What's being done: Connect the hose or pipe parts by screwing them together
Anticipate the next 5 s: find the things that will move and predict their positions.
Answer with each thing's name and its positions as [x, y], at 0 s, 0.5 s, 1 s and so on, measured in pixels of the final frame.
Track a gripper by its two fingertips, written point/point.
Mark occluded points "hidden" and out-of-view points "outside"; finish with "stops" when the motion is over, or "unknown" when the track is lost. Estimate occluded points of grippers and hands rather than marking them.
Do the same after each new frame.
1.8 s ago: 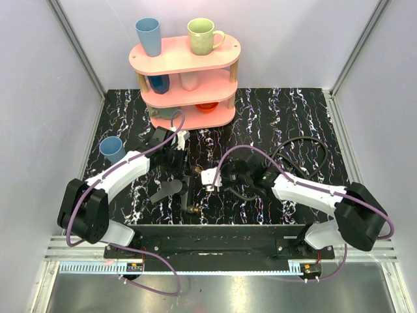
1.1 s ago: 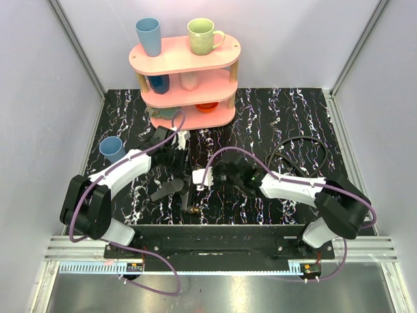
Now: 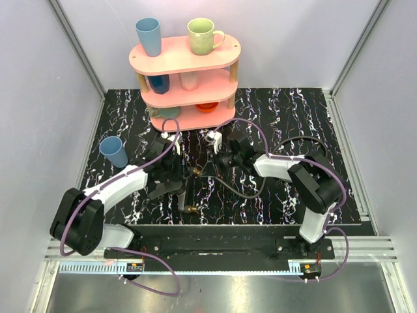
right gripper: [199, 175]/[201, 170] [197, 166]/[197, 162] [197, 159]/[196, 155] [205, 160]/[202, 154] [211, 174]/[210, 163] [207, 171]/[207, 164] [206, 170]/[206, 164] [205, 170]/[205, 164] [205, 170]/[205, 165] [204, 172]/[204, 166] [201, 174]/[202, 168]

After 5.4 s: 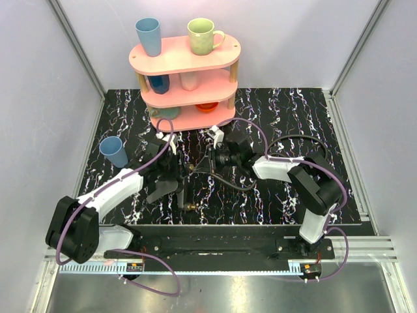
right gripper: [195, 171]/[196, 168] [192, 169]/[193, 165] [201, 174]/[201, 164] [200, 174]/[200, 166] [197, 175]/[197, 169] [197, 177]/[199, 171] [195, 175]/[197, 170] [198, 178]/[195, 170] [204, 178]/[203, 166] [200, 175]/[199, 167] [196, 177]/[196, 171]

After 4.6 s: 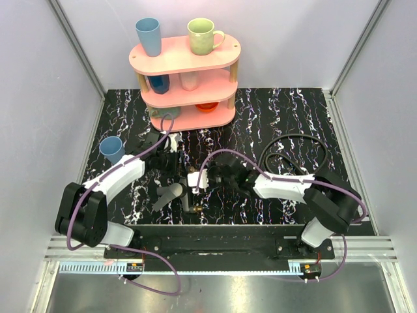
grey faucet with brass fittings: [179, 189] [176, 191] [173, 192] [175, 191] [176, 192] [179, 194] [182, 191] [181, 191] [177, 189] [176, 184] [179, 176]
right gripper: [198, 174]/[198, 168] [196, 178]/[197, 172] [197, 181]/[199, 175] [194, 177]/[195, 173] [195, 171]/[194, 166] [203, 171]/[199, 164] [208, 179]/[207, 168] [201, 177]/[201, 170] [199, 178]/[199, 172] [199, 179]/[199, 172] [198, 173]/[201, 167]

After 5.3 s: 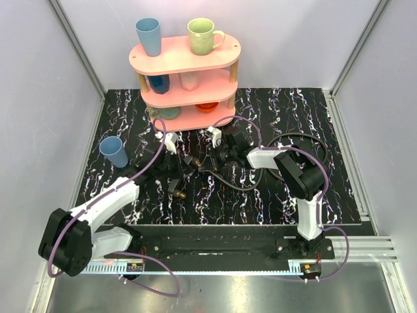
left gripper: [178, 175]/[187, 171] [172, 173]/[181, 162] [168, 174]/[178, 159] [178, 160]/[188, 155] [184, 157]/[194, 159] [184, 166]/[195, 168] [184, 164]/[195, 165] [185, 163]/[195, 164] [185, 165]/[195, 165] [184, 168]/[194, 168] [183, 165]/[193, 163]
right gripper: [199, 171]/[201, 167] [208, 165]/[202, 160] [224, 158]/[212, 149] [235, 166]/[222, 156] [240, 171]/[228, 162] [238, 170]/[228, 160] [224, 170]/[220, 162] [215, 173]/[214, 164] [210, 170]/[210, 162] [203, 165]/[205, 160] [202, 156]/[202, 153]

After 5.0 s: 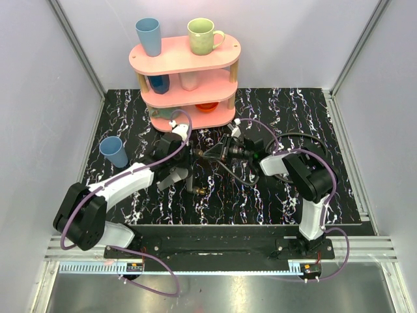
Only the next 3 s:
left gripper: [183, 164]/[194, 163] [179, 170]/[190, 169] [179, 164]/[190, 164] [179, 153]/[189, 150] [172, 160]/[182, 148] [162, 181]/[173, 160] [163, 181]/[174, 160]
right gripper: [202, 157]/[202, 153] [206, 146]/[205, 142] [235, 155]/[225, 147] [249, 163]/[239, 152] [262, 170]/[252, 155] [269, 174]/[258, 155] [269, 175]/[258, 156]

